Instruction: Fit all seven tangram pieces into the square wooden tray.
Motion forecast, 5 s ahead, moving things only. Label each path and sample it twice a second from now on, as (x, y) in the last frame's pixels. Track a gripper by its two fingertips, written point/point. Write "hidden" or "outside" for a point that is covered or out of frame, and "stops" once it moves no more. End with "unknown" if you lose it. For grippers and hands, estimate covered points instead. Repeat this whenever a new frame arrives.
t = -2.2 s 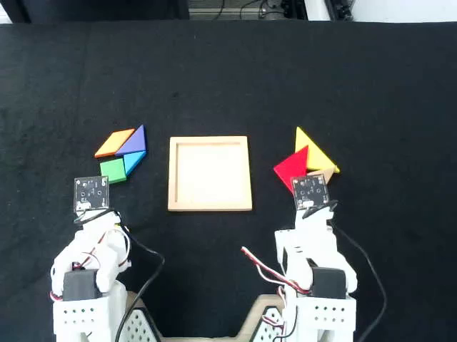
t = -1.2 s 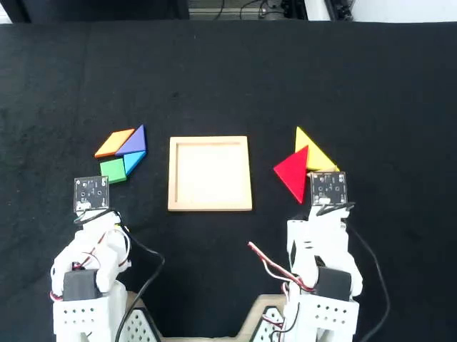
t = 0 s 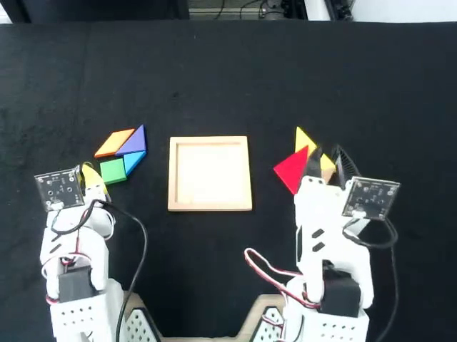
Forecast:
red triangle: (294, 172) (294, 172) (294, 172) (294, 172) (294, 172) (294, 172) (287, 170) (279, 168) (272, 166) (270, 166) hidden
left gripper: (84, 164)/(79, 170) (96, 171)/(91, 174) (111, 172)/(106, 175) (109, 168)/(104, 172) (114, 166)/(109, 171) (117, 166)/(111, 171) stops
right gripper: (319, 147)/(337, 145) (315, 144)/(340, 144) (311, 147)/(338, 145) (303, 162)/(327, 155) (308, 169)/(329, 164) (308, 168)/(329, 164) (300, 167)/(320, 162) (289, 167)/(309, 160) (281, 166)/(300, 158) (278, 165)/(297, 157) (274, 165)/(294, 157)

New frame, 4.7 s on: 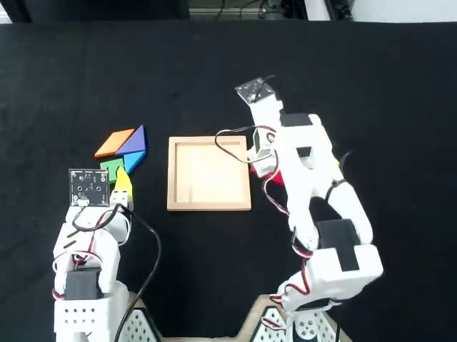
right gripper: (277, 165)/(296, 156) (273, 166)/(292, 157) (268, 167)/(287, 159) (264, 168)/(279, 160) (260, 170)/(274, 163) (261, 171)/(274, 164) (268, 170)/(282, 163) (274, 167)/(288, 161) (279, 165)/(294, 158) (285, 159)/(300, 153) (285, 160)/(300, 155)

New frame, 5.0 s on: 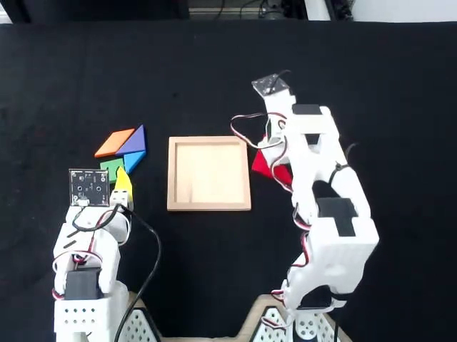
red triangle: (271, 165) (272, 162) (274, 160) (268, 163) (263, 166) (250, 172) (246, 180) (250, 183) (251, 181) stops
right gripper: (285, 160)/(300, 155) (288, 157)/(302, 152) (288, 156)/(302, 152) (290, 158)/(304, 154) (287, 163)/(301, 158) (271, 171)/(286, 165) (261, 178)/(275, 171) (255, 179)/(269, 172) (268, 177)/(282, 170) (278, 176)/(291, 170) (272, 179)/(286, 172)

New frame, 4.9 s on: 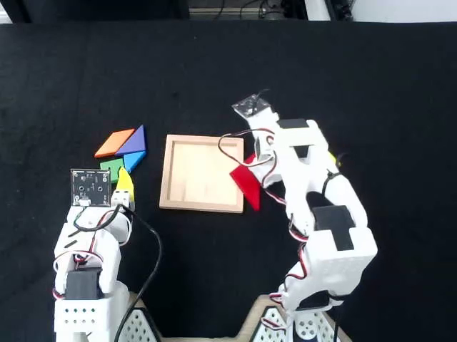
red triangle: (248, 180) (243, 182) (239, 186) (229, 181) (223, 179) stops
left gripper: (122, 167)/(116, 171) (123, 167)/(117, 171) (123, 167)/(117, 171) (123, 167)/(117, 171) (123, 167)/(117, 171) (116, 165)/(111, 170) (116, 169)/(110, 173) (129, 179)/(124, 179) (138, 191)/(132, 190) (151, 192)/(146, 191) (162, 193)/(156, 192)
right gripper: (275, 178)/(288, 172) (262, 182)/(276, 175) (249, 177)/(263, 170) (235, 177)/(248, 168) (226, 175)/(239, 166) (264, 167)/(277, 160) (264, 169)/(277, 162) (270, 171)/(283, 165) (262, 180)/(276, 174) (257, 183)/(270, 176) (251, 185)/(265, 178)

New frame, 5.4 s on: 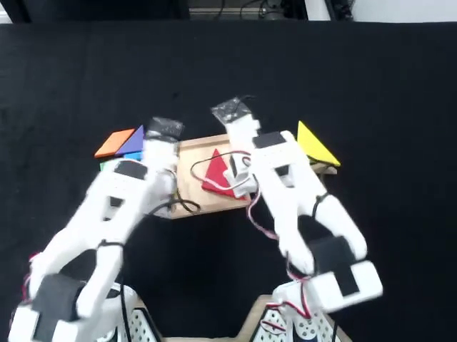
red triangle: (221, 179) (219, 177) (215, 173) (209, 171) (205, 170) (205, 170) (205, 175) (204, 184) (204, 184) (204, 187) (205, 192)
left gripper: (161, 196)/(156, 195) (121, 187)/(115, 187) (136, 185)/(130, 185) (138, 184)/(131, 185) (138, 184)/(131, 185) (138, 184)/(131, 185) (138, 184)/(131, 185) (138, 184)/(131, 185) (138, 184)/(131, 185) (138, 182)/(131, 183) (138, 180)/(131, 181)
right gripper: (246, 183)/(259, 176) (243, 183)/(257, 175) (235, 189)/(248, 181) (219, 191)/(232, 182) (213, 171)/(225, 162) (206, 161)/(218, 151) (203, 166)/(215, 157) (208, 173)/(220, 165) (216, 167)/(228, 160) (215, 167)/(227, 160) (219, 177)/(230, 171)

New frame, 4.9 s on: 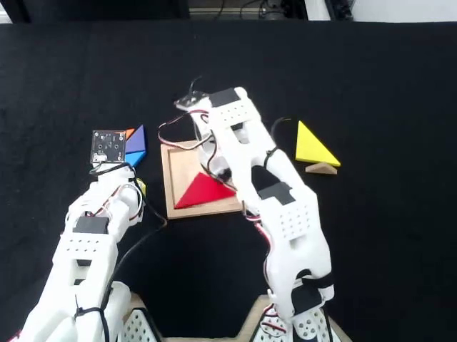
yellow triangle: (312, 148) (312, 148) (312, 148) (312, 148) (312, 148) (312, 148) (312, 148) (312, 148) (308, 149) (291, 153) (283, 148)
small tan triangle: (321, 169) (321, 169) (321, 169) (321, 169) (321, 169) (321, 169) (321, 169) (321, 169) (318, 174) (303, 194) hidden
right gripper: (220, 180)/(231, 174) (214, 165)/(225, 158) (202, 176)/(213, 169) (191, 182)/(203, 174) (201, 170)/(212, 162) (224, 171)/(236, 165) (274, 135)/(286, 132) (305, 145)/(317, 144) (324, 158)/(336, 160) (299, 174)/(311, 175) (287, 153)/(299, 152)

